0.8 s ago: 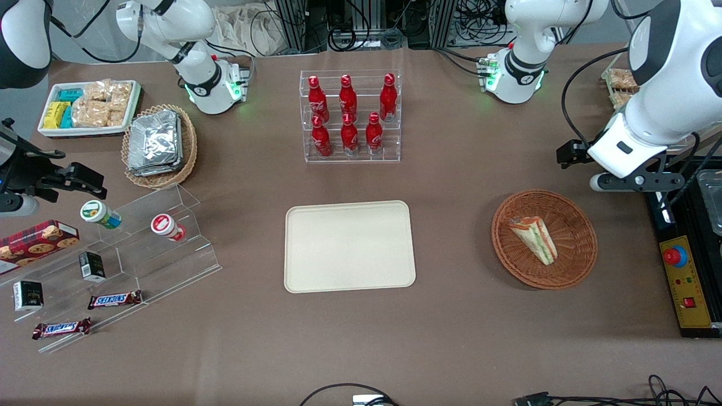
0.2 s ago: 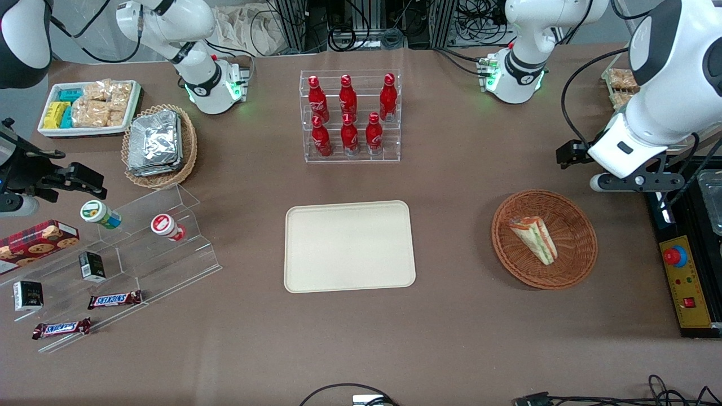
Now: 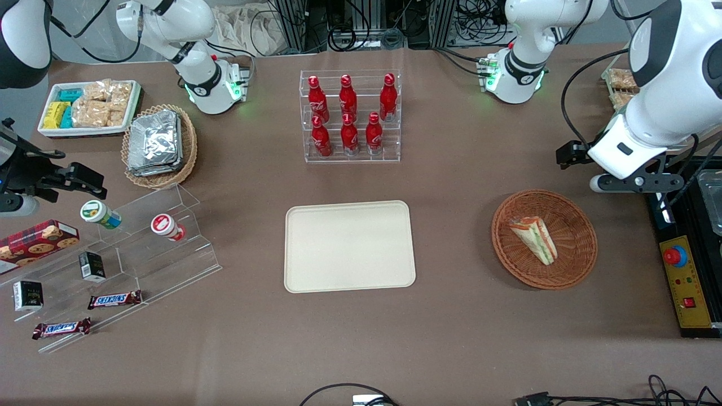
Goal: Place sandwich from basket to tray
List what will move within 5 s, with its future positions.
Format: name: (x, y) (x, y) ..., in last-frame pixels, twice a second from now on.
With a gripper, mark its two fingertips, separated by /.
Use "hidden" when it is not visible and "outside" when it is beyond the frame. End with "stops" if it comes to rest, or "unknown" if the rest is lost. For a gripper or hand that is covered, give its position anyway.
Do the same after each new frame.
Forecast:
triangular sandwich: (536, 239) (536, 239) (536, 239) (536, 239) (536, 239) (537, 237) (541, 242) (475, 241) hidden hidden hidden
gripper: (565, 165)/(609, 164) (569, 183)/(607, 172) (545, 221)/(574, 201) (528, 240)/(551, 221) (524, 238)/(540, 225) (531, 230)/(542, 225) (541, 229)/(549, 230) (473, 230)/(481, 230) (412, 243)/(419, 242) (388, 245)/(395, 244) (390, 241)/(396, 241)

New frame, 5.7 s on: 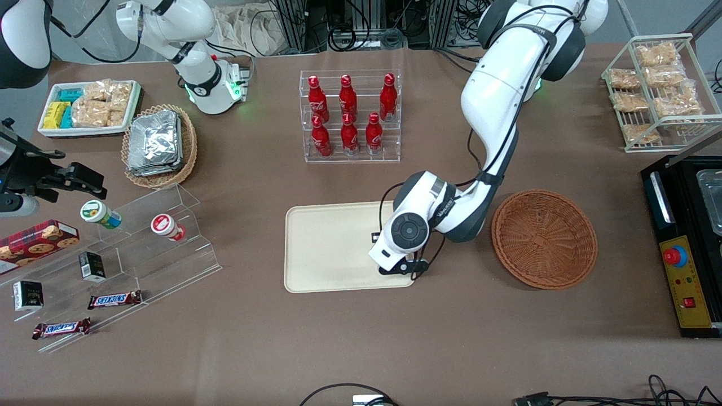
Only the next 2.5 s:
gripper: (389, 239)/(402, 237) (441, 230)/(478, 225) (546, 182)/(592, 182) (565, 174)/(610, 174) (561, 160)/(605, 161) (565, 162)/(610, 162)

